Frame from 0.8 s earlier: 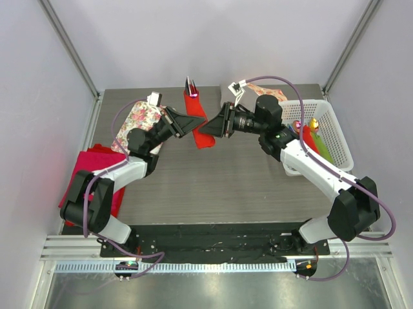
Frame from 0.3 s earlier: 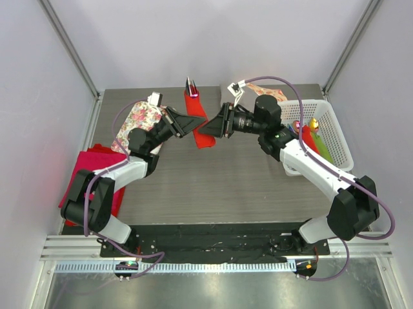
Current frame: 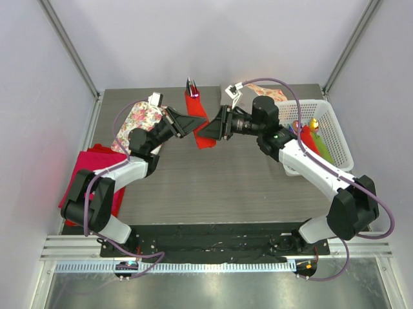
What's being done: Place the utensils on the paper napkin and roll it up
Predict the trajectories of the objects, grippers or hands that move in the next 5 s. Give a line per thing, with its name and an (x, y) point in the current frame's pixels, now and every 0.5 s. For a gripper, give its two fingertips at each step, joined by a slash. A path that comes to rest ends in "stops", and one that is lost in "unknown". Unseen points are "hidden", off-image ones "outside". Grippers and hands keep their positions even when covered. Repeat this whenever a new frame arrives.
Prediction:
red napkin roll with utensils: (199, 117) (199, 117) (221, 114) (263, 109) (292, 130) (292, 139) (288, 146) (289, 149) stops
robot's left gripper: (206, 118)/(205, 118) (206, 118)/(206, 118) (207, 117)/(205, 116) (205, 116)/(204, 116) (205, 117)/(204, 117) (204, 118)/(202, 116) (200, 115)/(198, 114) (200, 115)/(198, 114) (200, 116)/(198, 114) (200, 116)/(197, 113) (178, 113)/(183, 108)
robot's right gripper: (197, 133)/(201, 131) (198, 134)/(200, 134) (206, 132)/(208, 131) (260, 122)/(262, 122) (292, 141)/(294, 142) (291, 151)/(293, 152) (286, 160)/(288, 161) (284, 160)/(292, 163) (285, 157)/(297, 161) (286, 140)/(302, 146) (248, 115)/(266, 117)

